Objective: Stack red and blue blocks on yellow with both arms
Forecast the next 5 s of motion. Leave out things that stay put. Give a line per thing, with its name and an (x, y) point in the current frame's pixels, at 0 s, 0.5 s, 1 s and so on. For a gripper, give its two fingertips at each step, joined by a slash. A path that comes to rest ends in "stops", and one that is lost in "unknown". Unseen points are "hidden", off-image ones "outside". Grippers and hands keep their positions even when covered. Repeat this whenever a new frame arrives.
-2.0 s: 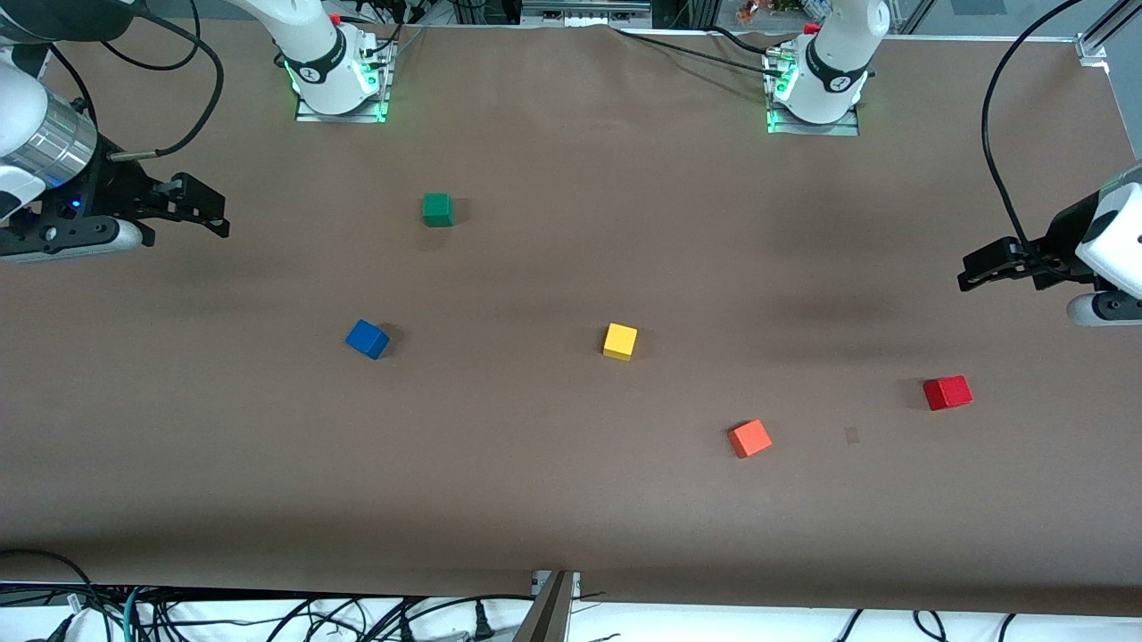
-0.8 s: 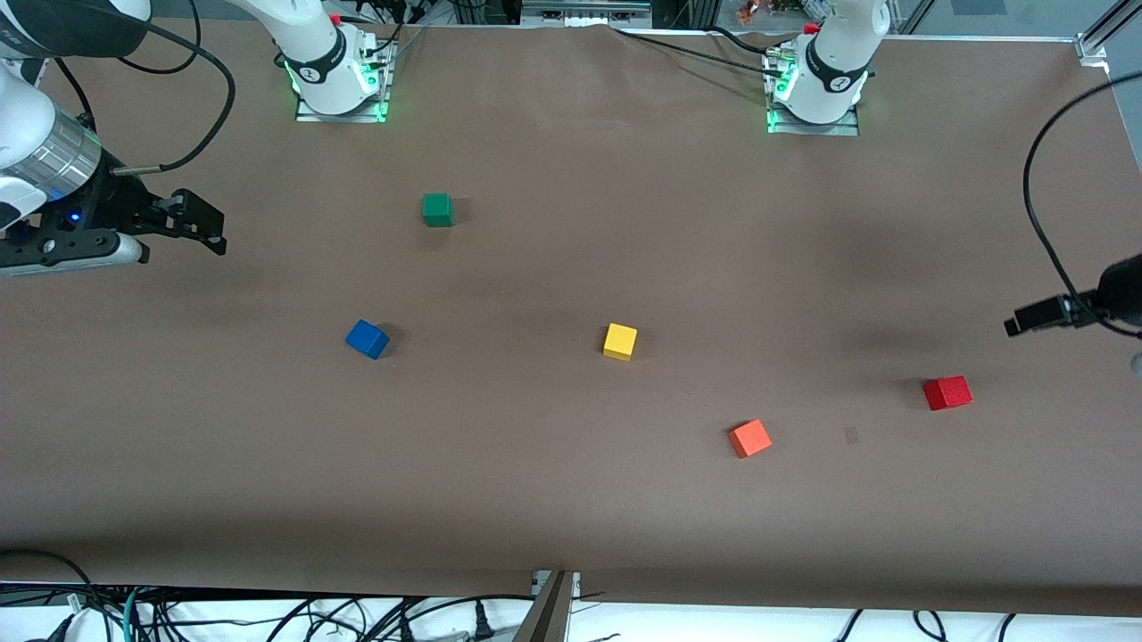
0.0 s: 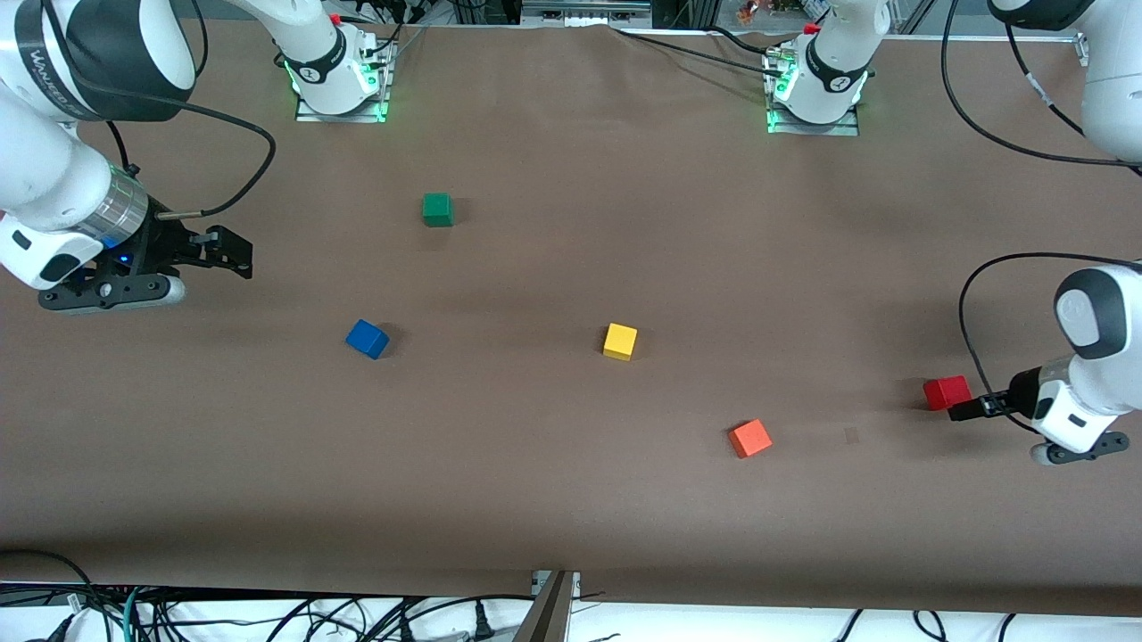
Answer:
red block: (948, 392) (947, 392) (944, 393) (940, 398) (936, 404) (882, 416) hidden hidden hidden (623, 335) (623, 335)
robot's left gripper: (954, 415)/(999, 405) (931, 409)/(975, 401) (927, 403)/(970, 395) (933, 401)/(965, 395) (934, 405)/(960, 400) (863, 417)/(894, 419) (697, 372)/(728, 383) (623, 331)/(650, 345) (608, 334)/(634, 347) stops
robot's right gripper: (179, 279)/(245, 273) (169, 281)/(236, 272) (171, 286)/(238, 276) (167, 286)/(234, 277) (158, 287)/(224, 278) (164, 288)/(230, 280) (184, 296)/(246, 288) (198, 306)/(258, 298) (207, 313)/(266, 306) (227, 331)/(284, 324) (262, 334)/(318, 326)

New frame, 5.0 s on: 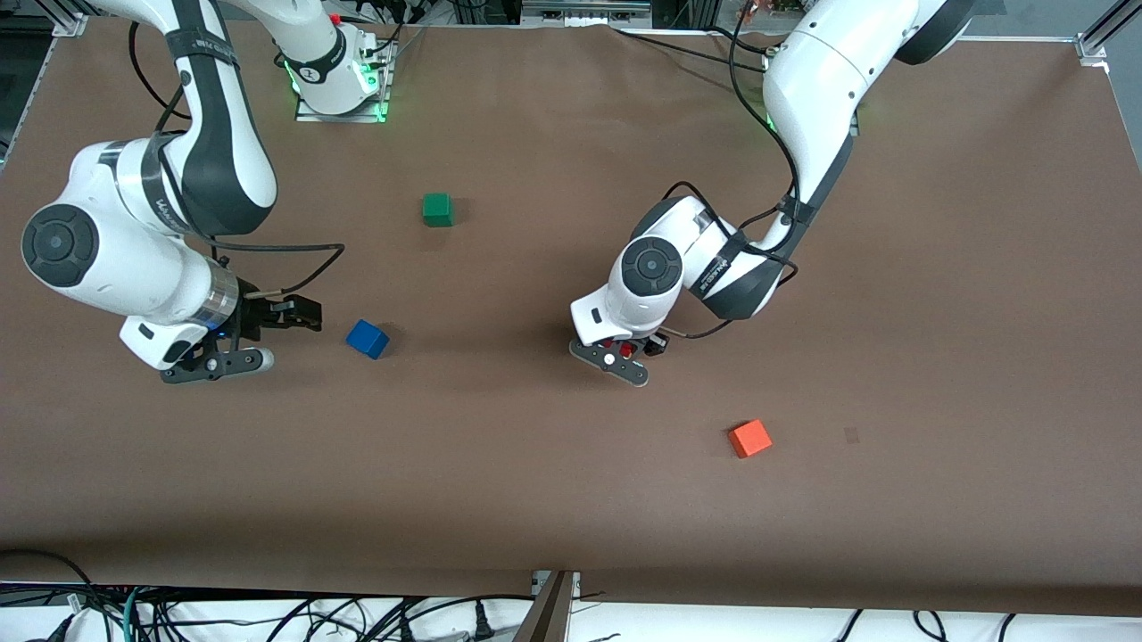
blue block: (368, 339) (368, 339) (368, 339) (373, 338) (384, 337) (395, 336) (469, 323) hidden hidden hidden (623, 323)
robot's left gripper: (606, 334)/(632, 347) (606, 333)/(633, 346) (603, 330)/(636, 345) (616, 339)/(667, 357) (795, 408)/(861, 409) (894, 392)/(966, 384) (903, 379)/(973, 370) (903, 378)/(974, 369) (908, 377)/(979, 367) (934, 376)/(1004, 363) (978, 306)/(1053, 294)
robot's right gripper: (260, 334)/(316, 325) (307, 352)/(360, 345) (332, 357)/(380, 354) (341, 346)/(384, 350) (343, 338)/(382, 343) (362, 341)/(387, 344) (441, 332)/(471, 337) (571, 307)/(602, 310) (601, 322)/(632, 321) stops

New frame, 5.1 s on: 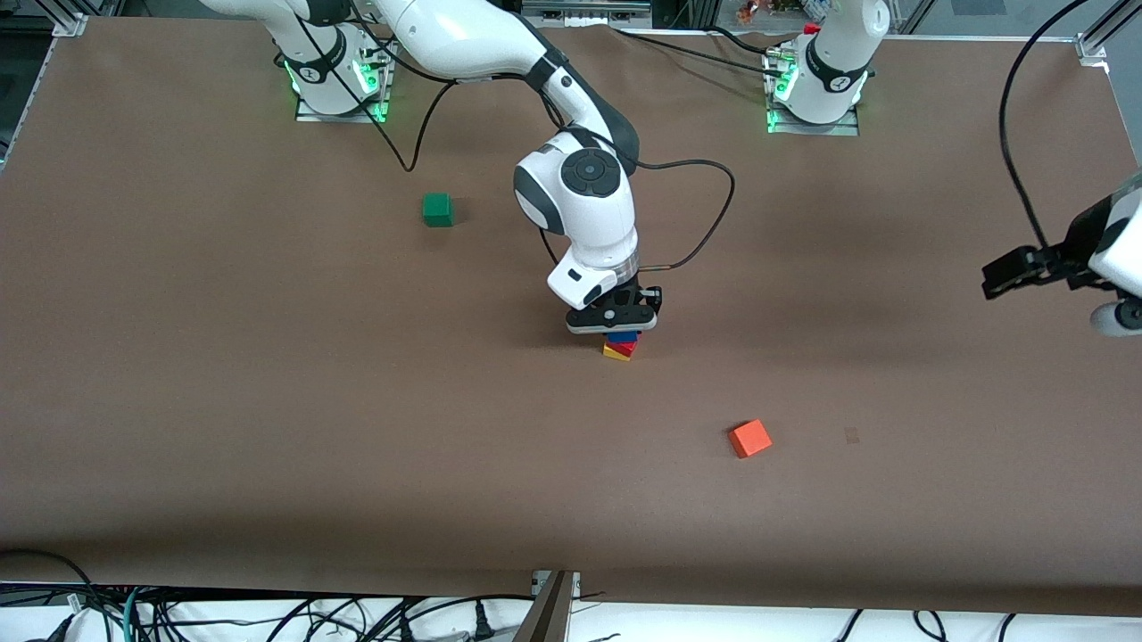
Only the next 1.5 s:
robot's left gripper: (987, 290)/(1064, 280) (973, 259)/(1042, 253) stops
robot's right gripper: (607, 330)/(637, 329) (596, 329)/(647, 326) (565, 326)/(621, 327) (415, 315)/(476, 326)

